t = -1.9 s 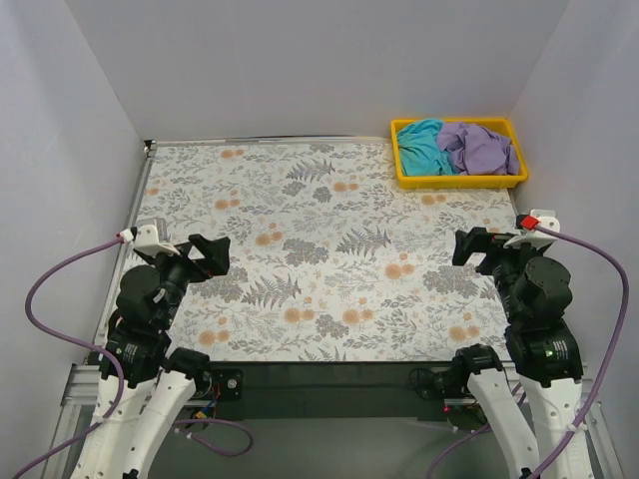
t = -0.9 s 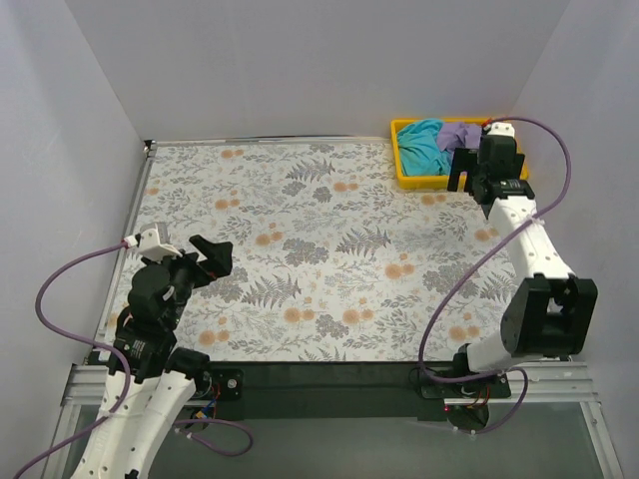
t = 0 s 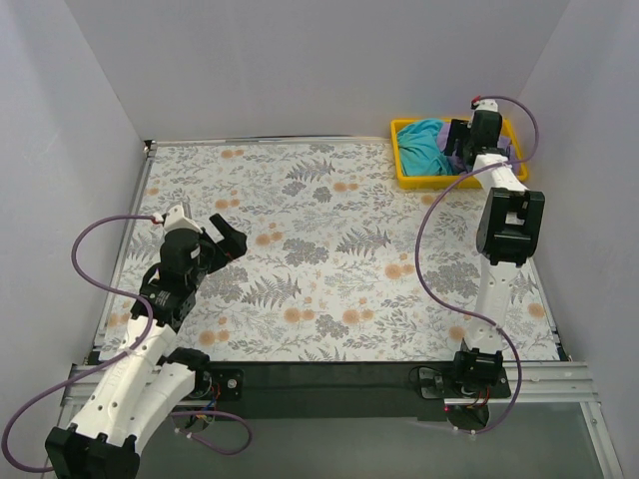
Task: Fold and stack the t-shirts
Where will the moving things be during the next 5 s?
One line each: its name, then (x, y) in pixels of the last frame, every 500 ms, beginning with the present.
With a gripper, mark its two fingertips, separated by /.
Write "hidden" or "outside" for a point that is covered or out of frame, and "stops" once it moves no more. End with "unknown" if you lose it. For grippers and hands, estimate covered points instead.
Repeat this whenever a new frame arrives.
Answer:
purple t-shirt: (478, 149) (478, 149) (476, 144) (383, 167) (284, 208) (298, 245) (310, 254) stops
robot's left gripper: (212, 250)/(244, 234) (214, 250)/(244, 233) (211, 247)/(241, 233) (206, 241)/(237, 230) (203, 241)/(235, 231) (222, 248)/(253, 238) (237, 254)/(265, 240) (232, 244)/(258, 232) (243, 247)/(265, 238) (248, 242)/(262, 236) (256, 243)/(259, 242)
robot's right gripper: (454, 147)/(479, 150) (464, 148)/(474, 149) (474, 144)/(476, 144) (388, 110)/(390, 110) (319, 140)/(320, 140) (388, 219)/(410, 221) (374, 241)/(396, 236) (374, 254)/(396, 247) stops

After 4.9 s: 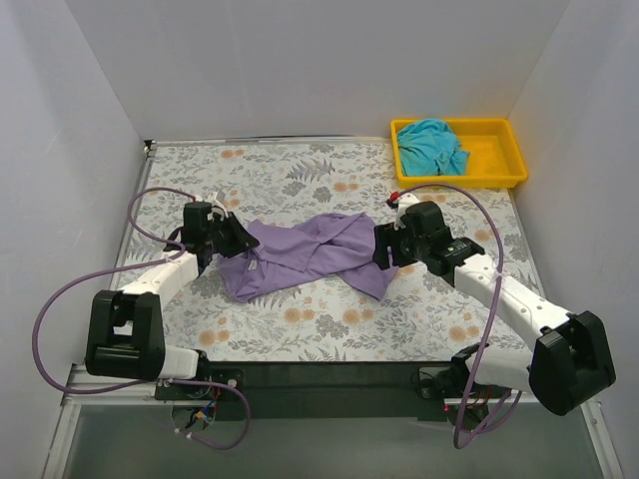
purple t-shirt: (310, 254) (308, 253) (305, 253) (301, 242) (329, 229) (329, 245) (330, 249) (332, 249) (332, 249) (344, 238) (295, 170)
robot's left gripper: (255, 243)/(260, 241) (241, 212)/(243, 210) (228, 208)/(231, 207) (221, 193)/(224, 192) (200, 169)/(203, 167) (219, 257)/(222, 255) (221, 249)/(224, 247) (222, 248)/(224, 246) (222, 247)/(225, 245) (214, 219)/(216, 217) (142, 93)/(146, 91)
robot's right gripper: (374, 257)/(395, 251) (396, 246)/(416, 245) (385, 252)/(402, 254) (396, 225)/(397, 225) (421, 219)/(424, 219) (410, 268)/(426, 268) (401, 225)/(415, 225) (398, 227)/(411, 227) (405, 228)/(407, 228) (415, 201)/(417, 201) (483, 109)/(485, 110)

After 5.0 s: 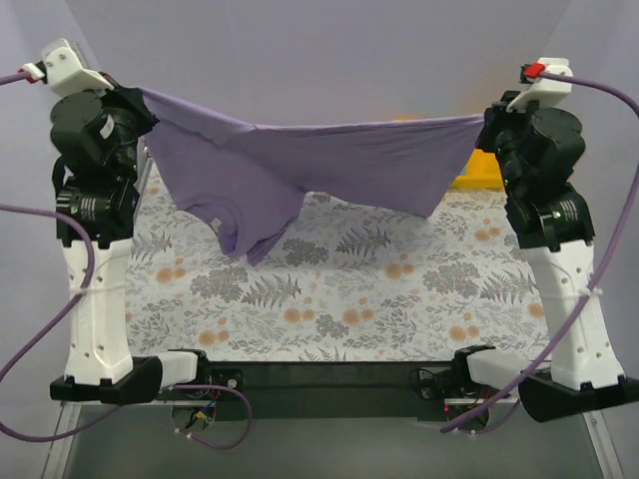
purple t-shirt: (295, 170) (295, 197) (310, 236) (321, 235) (323, 225) (323, 230) (323, 230) (323, 230) (323, 230) (323, 230) (329, 257)
robot's left gripper: (133, 91)/(138, 88) (4, 73)/(11, 70) (167, 52)/(173, 52) (233, 136)/(236, 135) (235, 149)/(238, 148) (235, 180)/(238, 178) (237, 194)/(239, 192) (236, 220)/(247, 208) (223, 227)/(241, 211) (231, 261)/(237, 255) (211, 290)/(215, 284)
robot's right gripper: (489, 109)/(491, 109) (555, 107)/(558, 107) (484, 118)/(486, 118) (454, 176)/(455, 176) (448, 173)/(449, 173) (449, 195)/(450, 195) (454, 199)/(455, 199) (448, 218)/(456, 218) (394, 226)/(411, 225) (366, 267)/(380, 263) (370, 299)/(384, 295)

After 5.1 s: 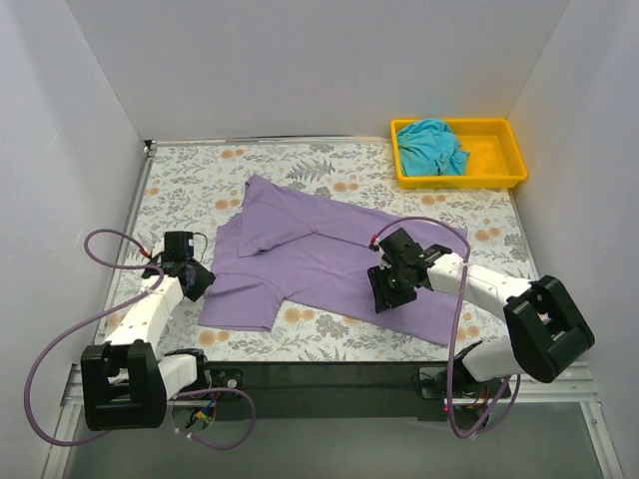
robot's left gripper: (202, 291)/(210, 282) (247, 250)/(266, 232) (257, 257)/(274, 236) (260, 255)/(275, 234) (265, 245)/(280, 226) (277, 214)/(291, 196) (275, 216)/(292, 200) (268, 236)/(286, 221) (273, 234)/(289, 219) (285, 210)/(300, 194) (281, 219)/(297, 204)
robot's right gripper: (377, 310)/(391, 305) (359, 270)/(377, 265) (351, 260)/(368, 256) (354, 259)/(376, 255) (356, 258)/(379, 254) (358, 257)/(381, 253) (361, 258)/(382, 254) (361, 263)/(382, 259) stops

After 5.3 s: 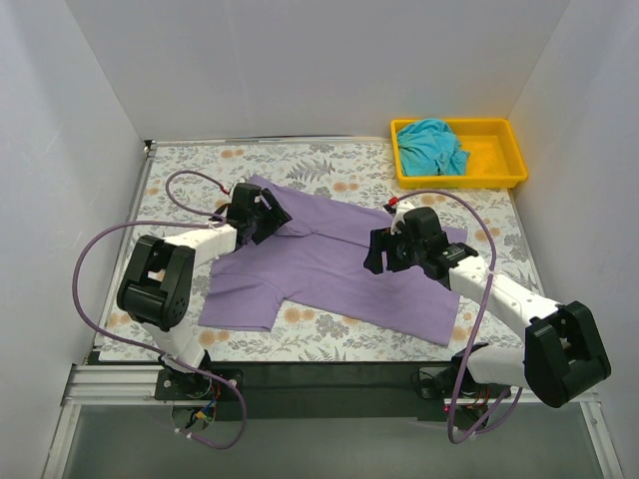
robot's left gripper: (273, 231)/(290, 217) (278, 232)/(296, 220) (300, 232)/(315, 218) (294, 229)/(308, 214) (256, 240)/(265, 227) (261, 231)/(269, 222) (259, 232)/(269, 222) (262, 231)/(265, 228) (254, 220)/(256, 218) (246, 245)/(248, 243) (246, 251)/(248, 249)
robot's right gripper: (365, 263)/(385, 258) (366, 264)/(385, 259) (366, 264)/(386, 259) (366, 263)/(386, 258) (368, 263)/(386, 258) (370, 261)/(389, 256) (372, 265)/(391, 260) (373, 265)/(392, 260) (373, 265)/(392, 259) (373, 264)/(393, 259) (355, 258)/(369, 257)

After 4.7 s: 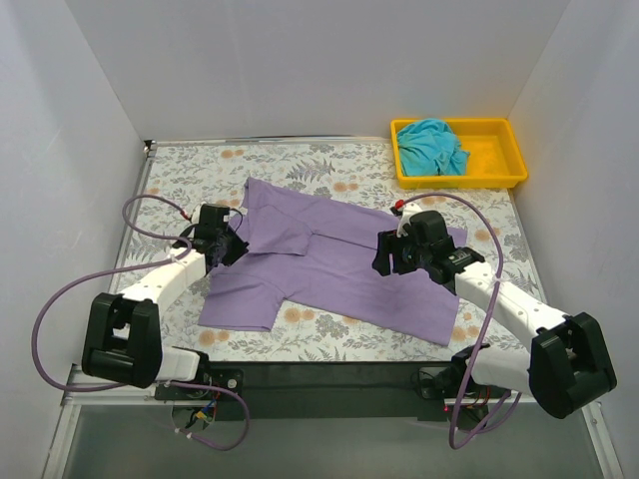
robot's left gripper: (245, 251)/(247, 249) (245, 252)/(248, 250) (245, 251)/(248, 249) (245, 247)/(247, 245) (240, 244)/(243, 242) (230, 227)/(249, 212) (236, 187)/(251, 180) (246, 189)/(257, 185) (249, 189)/(258, 186) stops
robot's right gripper: (374, 264)/(392, 259) (332, 252)/(345, 253) (300, 249)/(310, 252) (300, 250)/(302, 250) (301, 248)/(302, 248) (315, 247)/(326, 246) (404, 216)/(419, 219) (447, 221)/(461, 228) (452, 228)/(466, 236) (457, 235)/(470, 242) (458, 233)/(467, 239)

